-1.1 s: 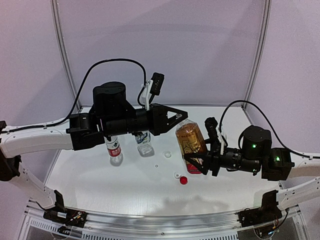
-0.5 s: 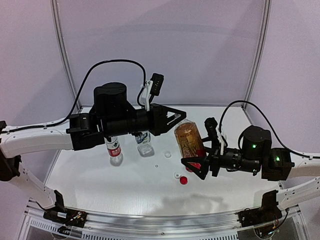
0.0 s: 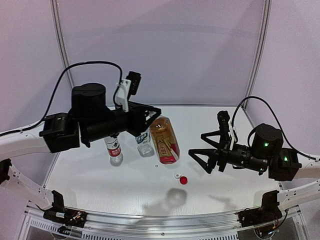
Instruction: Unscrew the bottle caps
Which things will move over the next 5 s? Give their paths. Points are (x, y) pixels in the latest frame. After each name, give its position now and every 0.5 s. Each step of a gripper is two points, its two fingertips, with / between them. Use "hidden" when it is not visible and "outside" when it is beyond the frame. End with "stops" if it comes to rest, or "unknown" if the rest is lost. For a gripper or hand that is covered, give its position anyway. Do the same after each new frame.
amber tea bottle with gold and red label: (163, 139) (121, 143) (130, 154) (133, 159) (135, 160) stops
left gripper: (161, 113)/(158, 109) (118, 123)/(114, 121) (131, 135)/(125, 134) (134, 141)/(127, 140) (135, 142)/(128, 141) (136, 145)/(127, 144) (135, 143)/(122, 143) (129, 136)/(111, 136) (124, 128)/(100, 129) (98, 123)/(73, 125) (85, 128)/(61, 131)
right gripper: (189, 151)/(201, 136) (187, 151)/(200, 136) (186, 152)/(200, 137) (186, 152)/(199, 137) (186, 152)/(199, 137) (186, 152)/(199, 137) (186, 152)/(199, 137) (186, 152)/(199, 137) (186, 152)/(199, 137) (188, 145)/(205, 134) (192, 146)/(209, 138)

